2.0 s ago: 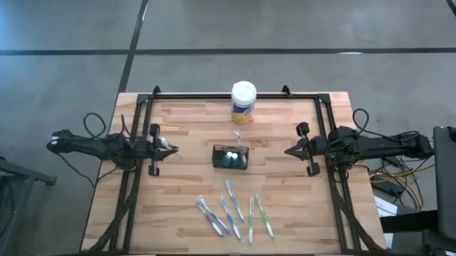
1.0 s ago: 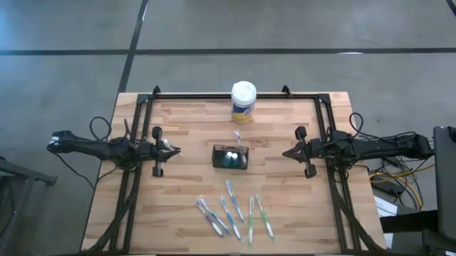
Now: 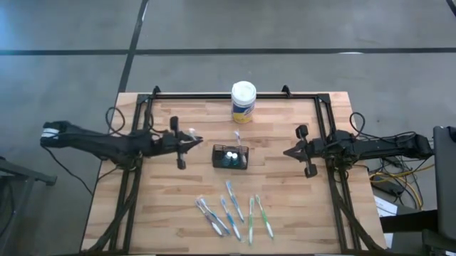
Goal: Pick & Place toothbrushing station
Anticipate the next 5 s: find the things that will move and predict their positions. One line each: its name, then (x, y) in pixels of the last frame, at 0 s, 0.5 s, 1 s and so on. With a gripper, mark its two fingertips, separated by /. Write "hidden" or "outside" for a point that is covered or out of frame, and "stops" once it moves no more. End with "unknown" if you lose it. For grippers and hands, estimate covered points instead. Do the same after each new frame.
pale purple and white toothbrush: (195, 138) (213, 139) (216, 142) (218, 146) stops
robot's left gripper: (201, 137)/(201, 138) (220, 135)/(220, 136) (226, 137)/(227, 138) (227, 140)/(228, 142) (226, 144)/(227, 150) (218, 137)/(220, 148) (200, 131)/(202, 143) (179, 138)/(179, 140) (172, 148)/(171, 148) (181, 156)/(181, 156) (181, 156)/(181, 156)
robot's right gripper: (283, 153)/(283, 153) (283, 153)/(282, 152) (282, 153)/(282, 153) (283, 152)/(283, 152) (283, 152)/(283, 152) (283, 152)/(283, 152) (285, 151)/(285, 151) (285, 151)/(285, 151) (287, 165)/(287, 165) (285, 156)/(285, 155) (281, 153)/(281, 153)

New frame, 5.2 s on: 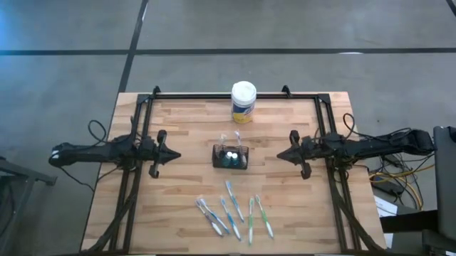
robot's right gripper: (277, 156)/(277, 156) (271, 163)/(271, 163) (264, 169)/(264, 169) (262, 176)/(262, 176) (263, 179)/(263, 179) (263, 179)/(263, 179) (263, 179)/(263, 179) (263, 179)/(263, 179) (265, 182)/(265, 182) (271, 195)/(271, 195) (264, 219)/(264, 213)

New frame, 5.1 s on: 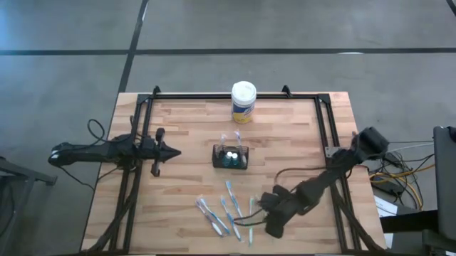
green and white toothbrush: (265, 217) (265, 217) (265, 217) (265, 217) (265, 217) (266, 215) (266, 213) (259, 204) (245, 201) (237, 194) (242, 182)
robot's right gripper: (264, 219)/(265, 212) (260, 219)/(264, 208) (266, 213)/(271, 203) (263, 210)/(270, 201) (261, 212)/(267, 203) (264, 213)/(269, 206) (267, 209)/(268, 207) (260, 200)/(260, 199) (242, 200)/(242, 199) (235, 195)/(235, 195) (239, 183)/(239, 182)

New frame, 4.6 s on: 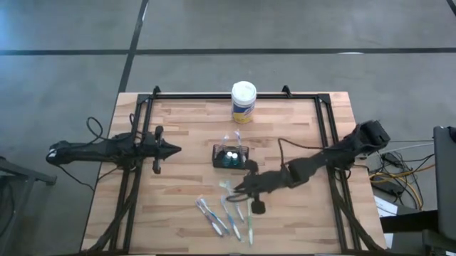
green and white toothbrush: (235, 193) (242, 177) (242, 157) (242, 146) (240, 146) (238, 148) (238, 150) (240, 149) stops
robot's right gripper: (234, 192)/(234, 191) (240, 179)/(240, 178) (241, 152)/(241, 151) (241, 143)/(241, 142) (237, 144)/(237, 144) (238, 150)/(238, 149) (236, 152)/(236, 152) (240, 152)/(241, 151) (239, 153)/(240, 153) (237, 158)/(240, 154) (240, 156)/(245, 147)

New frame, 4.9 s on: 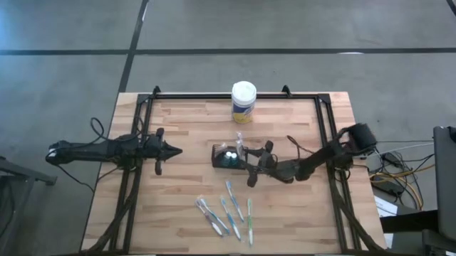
robot's left gripper: (182, 152)/(182, 152) (182, 155)/(182, 156) (182, 150)/(182, 150) (182, 153)/(182, 153) (184, 168)/(183, 172) (191, 196)/(188, 201) (202, 212)/(199, 217) (204, 206)/(200, 214) (213, 206)/(207, 216) (213, 204)/(209, 212) (210, 206)/(210, 206)
robot's right gripper: (239, 158)/(243, 150) (260, 160)/(264, 151) (284, 183)/(284, 183) (278, 190)/(278, 189) (281, 192)/(281, 184) (282, 197)/(281, 188) (279, 201)/(279, 192) stops

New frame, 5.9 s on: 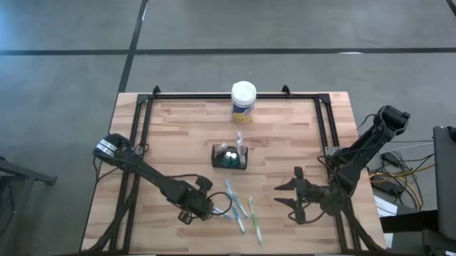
blue and white toothbrush: (213, 208) (214, 211) (216, 206) (218, 199) (220, 192) (218, 190) (216, 190) (217, 189) (219, 180) (222, 170) (224, 162)
robot's left gripper: (205, 203)/(204, 204) (208, 204)/(207, 207) (206, 199)/(206, 199) (209, 187)/(209, 187) (212, 183)/(212, 183) (212, 178)/(212, 178) (208, 183)/(208, 183) (209, 184)/(209, 184) (207, 192)/(204, 191) (175, 183)/(174, 191) (173, 166)/(173, 166)
robot's right gripper: (274, 199)/(274, 190) (273, 198)/(273, 189) (273, 199)/(273, 190) (263, 199)/(262, 190) (241, 192)/(238, 184) (221, 210)/(215, 202) (219, 207)/(214, 199) (216, 204)/(216, 202) (216, 204)/(216, 203) (215, 193)/(215, 192) (220, 166)/(220, 166)

